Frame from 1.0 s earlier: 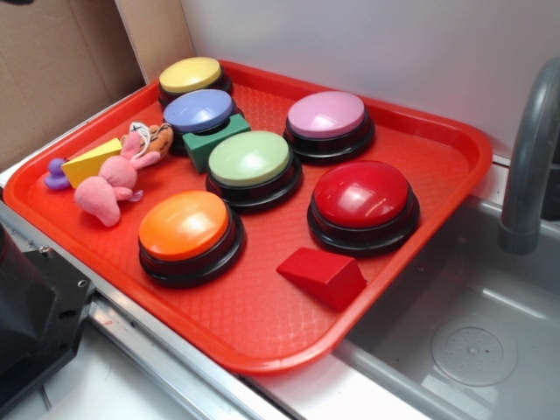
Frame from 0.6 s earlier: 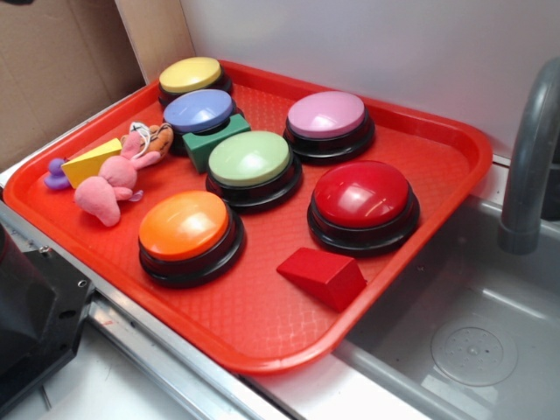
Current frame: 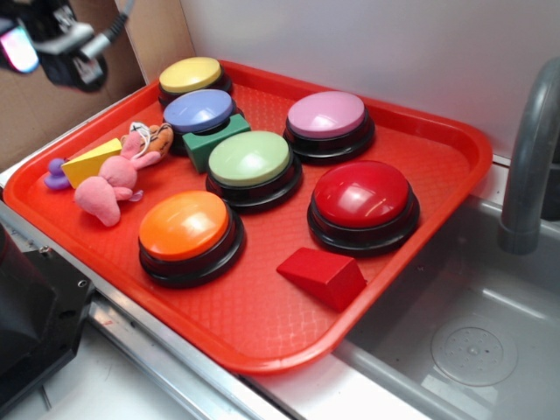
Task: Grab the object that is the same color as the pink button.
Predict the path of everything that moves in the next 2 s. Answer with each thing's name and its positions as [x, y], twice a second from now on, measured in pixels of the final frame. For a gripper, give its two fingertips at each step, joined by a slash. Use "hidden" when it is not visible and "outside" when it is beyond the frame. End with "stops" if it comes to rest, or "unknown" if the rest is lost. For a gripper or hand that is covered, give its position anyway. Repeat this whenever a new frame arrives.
robot's right gripper: [37, 77]/[90, 88] [67, 136]/[128, 141] [66, 157]/[127, 162] [65, 173]/[125, 179] [86, 197]/[140, 203]

